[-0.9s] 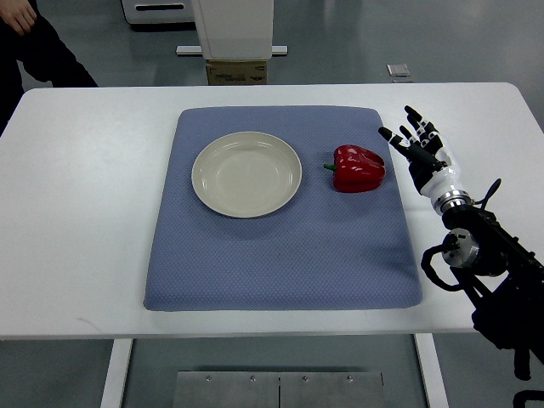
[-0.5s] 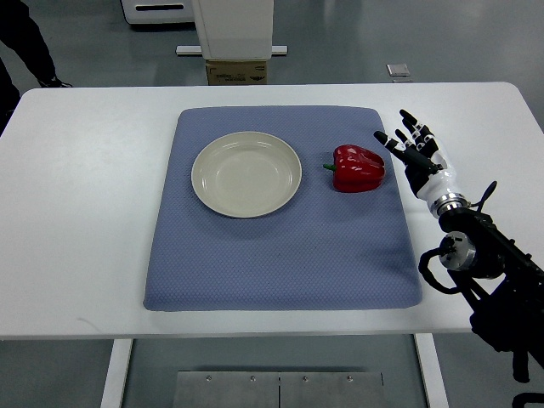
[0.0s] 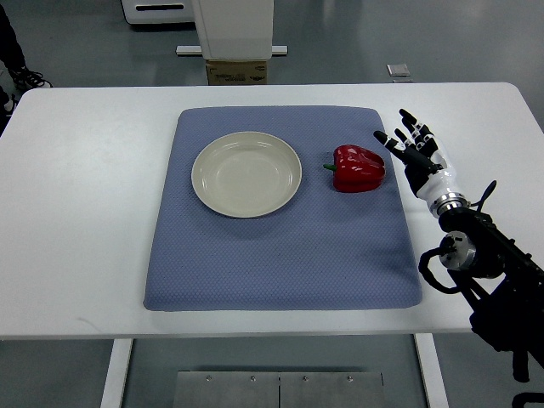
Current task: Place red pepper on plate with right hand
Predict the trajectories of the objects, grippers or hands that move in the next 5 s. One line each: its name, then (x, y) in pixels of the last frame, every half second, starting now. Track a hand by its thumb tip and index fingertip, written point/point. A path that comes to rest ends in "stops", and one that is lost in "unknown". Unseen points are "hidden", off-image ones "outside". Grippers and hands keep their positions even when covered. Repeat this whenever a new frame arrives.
red bell pepper: (357, 168) (357, 168) (357, 168) (357, 168) (357, 168) (356, 169) (356, 169) (355, 167) (353, 160) (336, 143) (288, 146)
right robot hand: (375, 133)/(400, 110) (370, 135)/(394, 111) (370, 136)/(394, 112) (372, 132)/(395, 109) (359, 135)/(380, 99) (352, 156)/(363, 114) (344, 177)/(347, 130) (338, 189)/(335, 139) (336, 175)/(336, 132) (319, 158)/(319, 114) (271, 162)/(268, 117)

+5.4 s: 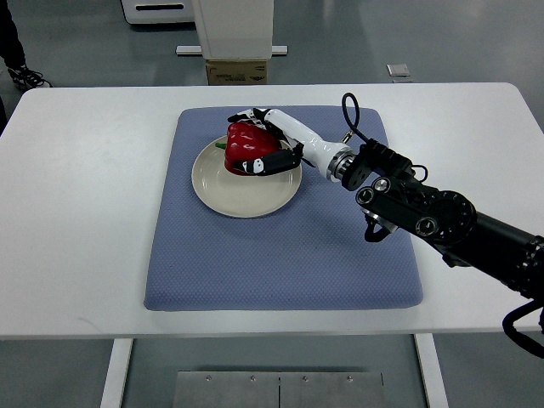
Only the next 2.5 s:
red bell pepper: (252, 149) (253, 160) (255, 171) (255, 177) (254, 182) (253, 186)
right robot hand: (235, 166)/(229, 120) (237, 177)/(230, 132) (240, 189)/(232, 144) (279, 170)/(280, 127) (325, 144)/(338, 104) (370, 119)/(394, 82)

